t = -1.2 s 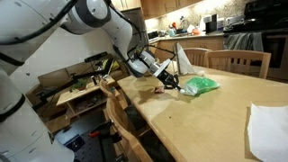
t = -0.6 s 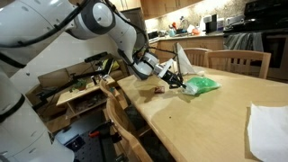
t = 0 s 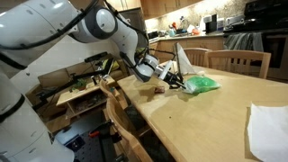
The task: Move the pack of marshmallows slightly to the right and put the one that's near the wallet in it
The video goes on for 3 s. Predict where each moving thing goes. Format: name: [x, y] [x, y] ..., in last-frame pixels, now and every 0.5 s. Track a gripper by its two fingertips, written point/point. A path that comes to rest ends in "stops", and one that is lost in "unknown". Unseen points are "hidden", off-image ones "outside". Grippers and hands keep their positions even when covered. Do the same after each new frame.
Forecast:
gripper: [186, 86]/[186, 88] [186, 84]/[182, 92] [184, 84]/[178, 93] [183, 87]/[180, 90] [181, 86]/[181, 86] [174, 86]/[174, 87] [162, 86]/[162, 86]

